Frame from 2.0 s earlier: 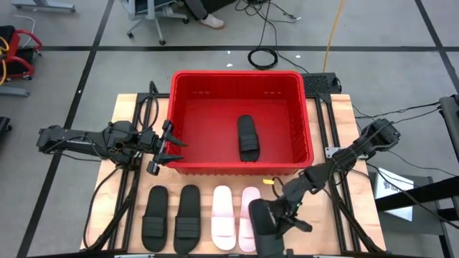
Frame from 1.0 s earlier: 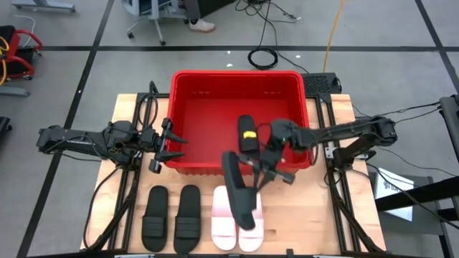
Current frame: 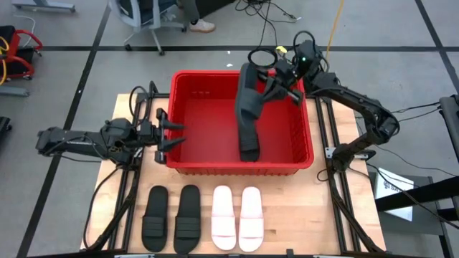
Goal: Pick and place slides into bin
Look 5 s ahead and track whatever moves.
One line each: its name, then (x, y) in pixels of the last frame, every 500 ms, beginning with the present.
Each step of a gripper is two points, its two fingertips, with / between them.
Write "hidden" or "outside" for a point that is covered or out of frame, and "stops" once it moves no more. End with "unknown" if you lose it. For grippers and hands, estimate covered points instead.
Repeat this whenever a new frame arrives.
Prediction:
black slide sandal: (247, 98) (244, 93) (240, 87) (250, 47) (274, 29) (266, 50) (259, 70) (255, 87) (252, 102) (245, 113) (245, 112)
robot's left gripper: (185, 126)/(185, 137) (184, 114)/(185, 125) stops
robot's right gripper: (262, 100)/(262, 100) (262, 94)/(262, 94) (252, 91)/(252, 91) (255, 59)/(255, 58) (268, 42)/(268, 41) (262, 54)/(262, 54) (257, 79)/(257, 79) (256, 91)/(256, 91) (254, 106)/(254, 105) (248, 114)/(248, 114) (247, 115)/(247, 115)

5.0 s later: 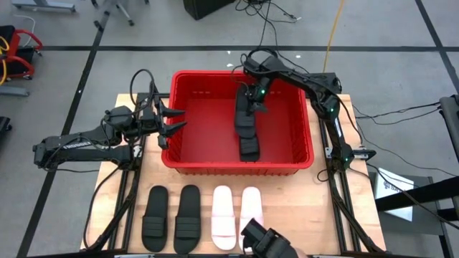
robot's left gripper: (185, 111)/(186, 122) (184, 111)/(186, 122) (184, 111)/(186, 121) (184, 111)/(186, 122) (184, 111)/(186, 122) (185, 111)/(186, 122) (185, 111)/(186, 122) (186, 120)/(186, 131) (196, 139)/(194, 151) (197, 162)/(193, 174) (198, 182)/(193, 195)
robot's right gripper: (247, 115)/(247, 115) (247, 117)/(247, 117) (247, 117)/(247, 116) (247, 117)/(246, 114) (246, 107)/(245, 101) (247, 92)/(247, 85) (249, 78)/(250, 70) (246, 95)/(245, 87) (243, 133)/(239, 124) (237, 170)/(231, 161) (239, 194)/(234, 184)

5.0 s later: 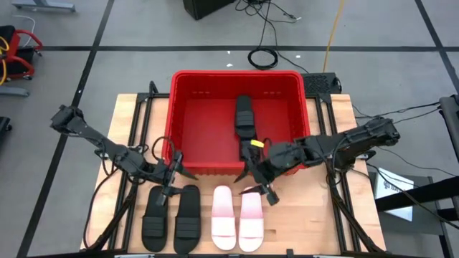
robot's left gripper: (197, 181)/(192, 193) (207, 194)/(202, 205) (217, 207)/(213, 218) (219, 209)/(216, 219) (219, 213)/(217, 223) (220, 216)/(218, 225) (220, 218)/(218, 227) (219, 223)/(218, 225) (219, 225)/(219, 226) (217, 228)/(217, 228) (210, 230)/(210, 230)
robot's right gripper: (239, 193)/(234, 183) (242, 212)/(238, 202) (244, 216)/(240, 206) (250, 222)/(245, 213) (256, 227)/(250, 216) (256, 226)/(250, 216) (256, 226)/(250, 216) (256, 226)/(250, 216) (256, 226)/(250, 216) (256, 226)/(250, 216) (252, 209)/(249, 199)

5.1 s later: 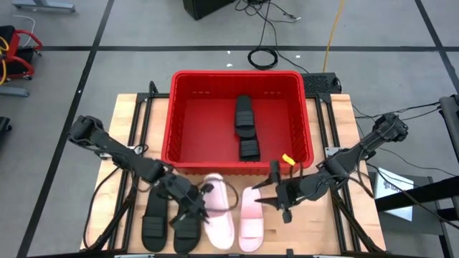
pink slide sandal: (218, 211) (213, 168) (212, 135) (214, 118) (215, 125) (217, 128) (221, 134) (222, 136) stops
robot's left gripper: (209, 221)/(209, 222) (206, 179)/(206, 179) (205, 142)/(205, 142) (210, 127)/(210, 127) (212, 132)/(212, 132) (213, 135)/(213, 135) (218, 141)/(218, 141) (217, 141)/(217, 142) (222, 141)/(219, 143) (223, 134)/(220, 139) (221, 122)/(219, 127)
robot's right gripper: (254, 199)/(252, 189) (261, 161)/(261, 151) (258, 135)/(259, 126) (256, 123)/(256, 114) (259, 112)/(259, 103) stops

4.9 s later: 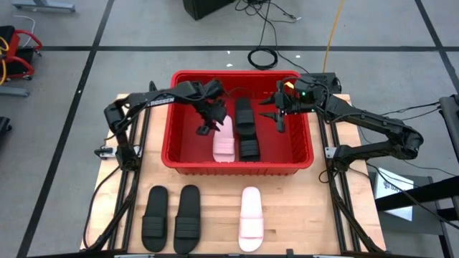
robot's left gripper: (222, 125)/(219, 130) (217, 110)/(215, 117) (215, 109)/(213, 116) (215, 147)/(211, 155) (214, 174)/(211, 182) (215, 191)/(212, 199) (216, 206)/(212, 215) (218, 217)/(215, 225) (213, 232)/(208, 241) stops
robot's right gripper: (257, 111)/(258, 102) (258, 109)/(258, 100) (262, 115)/(262, 106) (262, 146)/(259, 137) (265, 177)/(259, 168) (263, 195)/(258, 186) (255, 204)/(253, 195) (256, 213)/(253, 205) (254, 224)/(252, 215) (258, 224)/(257, 216) (256, 224)/(255, 216)

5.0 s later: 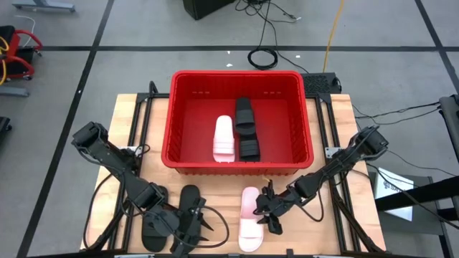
pink slide sandal: (251, 219) (251, 218) (248, 219) (245, 222) (245, 206) (246, 185) (247, 163) (247, 138) (249, 116) (250, 97) (241, 92)
robot's left gripper: (212, 233)/(208, 242) (212, 233)/(208, 242) (213, 231)/(209, 240) (218, 224)/(214, 232) (221, 218)/(217, 227) (213, 199)/(211, 209) (214, 170)/(214, 179) (212, 144)/(213, 153) (209, 121)/(210, 129) (206, 108)/(207, 116) (200, 94)/(202, 102)
robot's right gripper: (256, 224)/(255, 216) (254, 228)/(253, 223) (253, 227)/(253, 226) (247, 232)/(247, 232) (243, 238)/(243, 238) (244, 217)/(244, 217) (247, 184)/(247, 183) (247, 151)/(247, 150) (246, 127)/(246, 127) (253, 107)/(253, 107) (244, 97)/(244, 97)

